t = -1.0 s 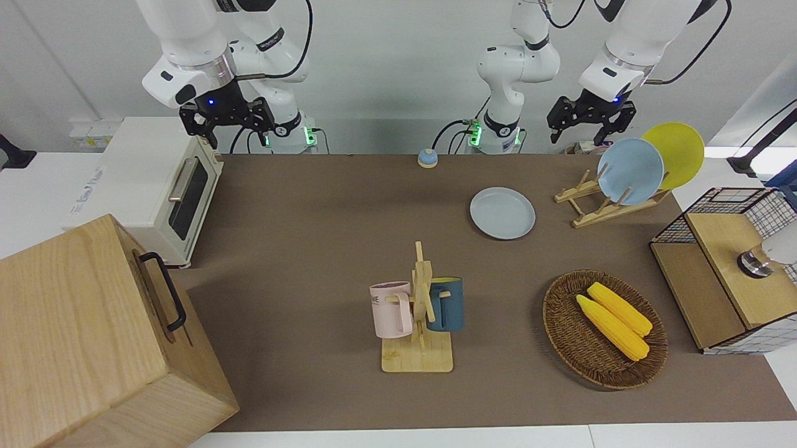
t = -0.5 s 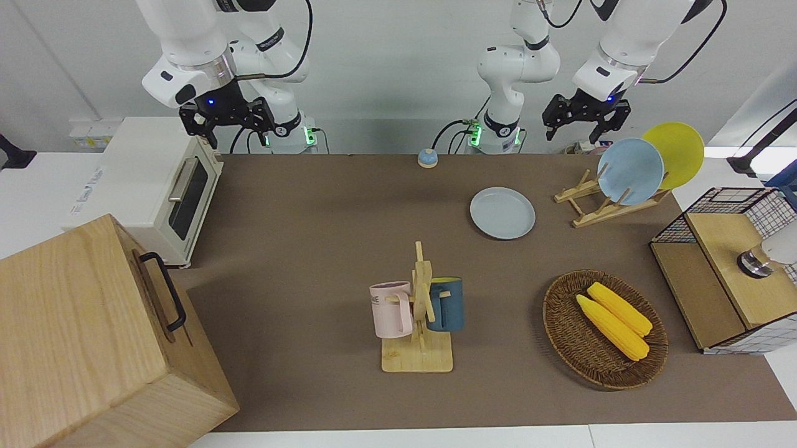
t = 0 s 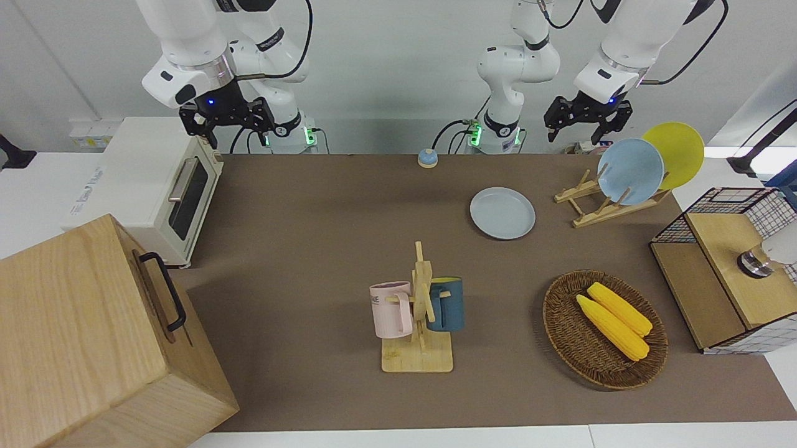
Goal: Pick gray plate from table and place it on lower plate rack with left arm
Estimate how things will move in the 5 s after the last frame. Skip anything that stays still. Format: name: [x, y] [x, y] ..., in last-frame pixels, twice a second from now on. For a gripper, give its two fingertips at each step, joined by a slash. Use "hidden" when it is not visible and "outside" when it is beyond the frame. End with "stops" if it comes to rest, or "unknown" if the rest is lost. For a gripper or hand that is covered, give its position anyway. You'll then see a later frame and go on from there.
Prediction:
robot's left gripper: [552, 139]/[592, 141] [551, 140]/[590, 142] [548, 142]/[587, 144] [539, 146]/[576, 147] [532, 158]/[567, 159] [529, 175]/[562, 175] [526, 188]/[556, 187] [520, 200]/[549, 199] [517, 207]/[545, 206] [523, 211]/[535, 211] [529, 212]/[531, 212]

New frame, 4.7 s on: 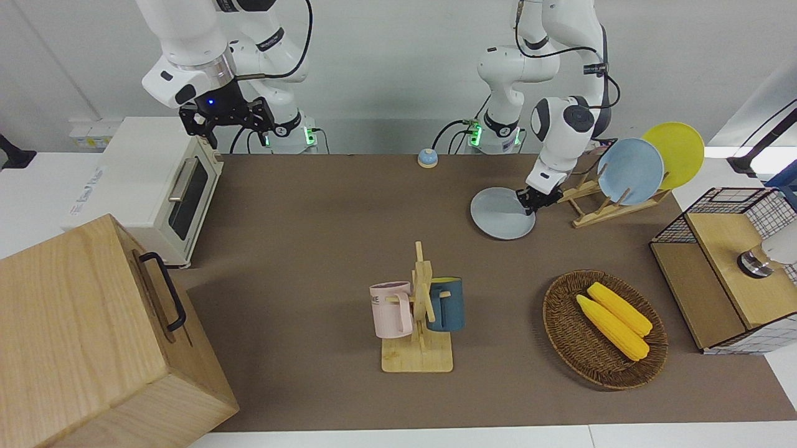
gray plate: [503, 213] [509, 206] [515, 199] [522, 192] [549, 180] [579, 175] [591, 173] [591, 180] [590, 186] stops
robot's left gripper: [528, 212]/[532, 212] [530, 212]/[532, 212] [543, 206]/[544, 206] [555, 185]/[556, 185] [583, 170]/[585, 170] [612, 155]/[614, 155] [626, 148]/[627, 147] [624, 153]/[625, 152] [613, 164]/[615, 163] [600, 174]/[624, 157] [595, 174]/[629, 156]

